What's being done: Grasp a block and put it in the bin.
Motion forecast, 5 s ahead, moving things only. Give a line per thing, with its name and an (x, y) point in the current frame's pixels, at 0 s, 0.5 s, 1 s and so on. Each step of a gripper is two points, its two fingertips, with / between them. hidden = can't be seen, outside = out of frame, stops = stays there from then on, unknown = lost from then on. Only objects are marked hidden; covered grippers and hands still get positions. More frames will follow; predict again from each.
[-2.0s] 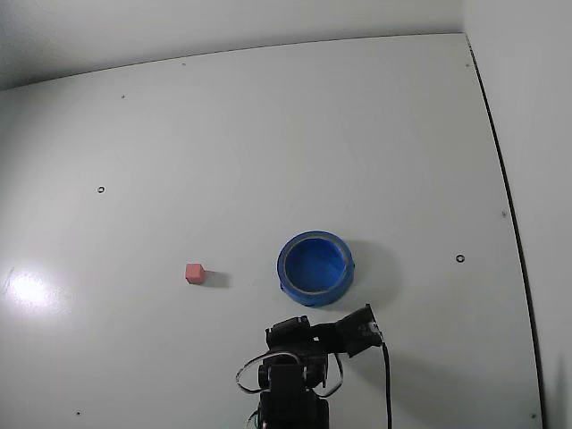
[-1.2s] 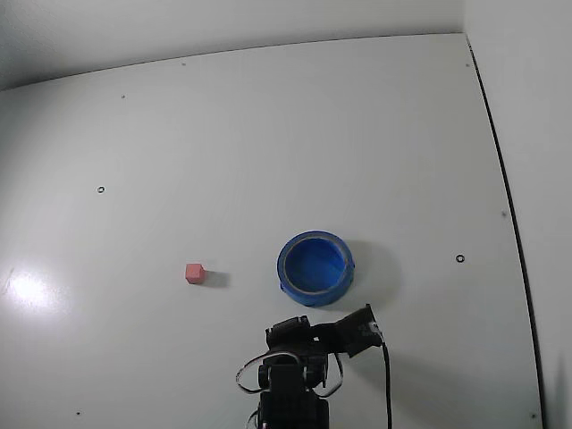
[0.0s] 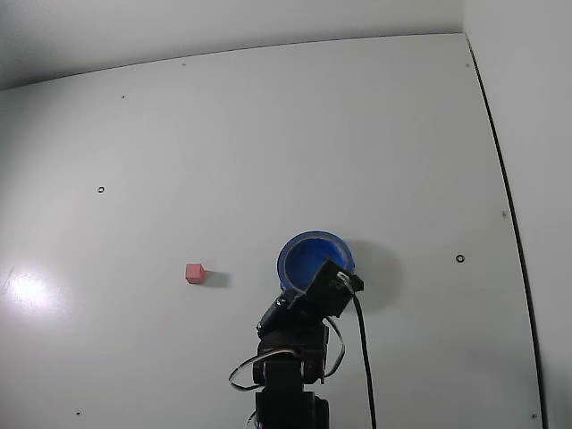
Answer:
gripper: (302, 297)/(298, 292) (242, 280)/(212, 268) (207, 262)/(178, 253) (205, 283)/(177, 275) (199, 272)/(171, 265) (198, 269)/(171, 263) (200, 273)/(174, 266) (199, 271)/(189, 269) (214, 216)/(206, 208) (313, 208)/(307, 198) (323, 244)/(318, 234)

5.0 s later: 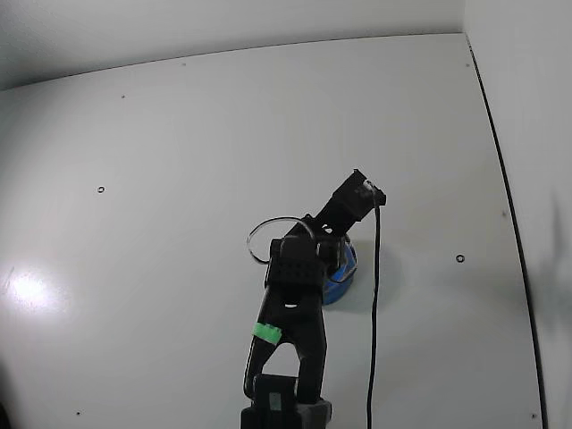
gripper: (323, 244)/(318, 234) (322, 239)/(310, 220) (319, 226)/(318, 224) (302, 223)/(302, 223) (315, 287)/(315, 287) (316, 329)/(316, 329) (316, 340)/(316, 340) stops

